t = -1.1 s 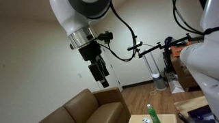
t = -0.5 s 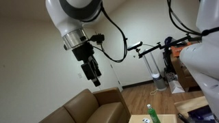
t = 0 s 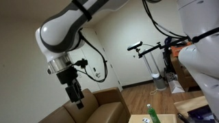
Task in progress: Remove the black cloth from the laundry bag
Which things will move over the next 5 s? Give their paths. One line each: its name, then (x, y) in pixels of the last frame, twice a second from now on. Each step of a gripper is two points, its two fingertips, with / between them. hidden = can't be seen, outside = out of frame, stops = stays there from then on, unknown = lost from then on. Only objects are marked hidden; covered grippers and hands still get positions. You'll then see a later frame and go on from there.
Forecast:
gripper: (83, 97)/(82, 106) (81, 116)/outside outside outside outside outside outside outside outside outside outside

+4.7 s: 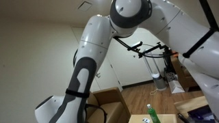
black cloth: hidden hidden hidden (106, 105) (114, 114) (117, 121) hidden hidden hidden (130, 122) hidden
gripper: outside outside outside (97, 97)/(97, 99) (113, 106)/(112, 108) (114, 113)/(113, 115) (123, 122)/outside outside outside outside outside

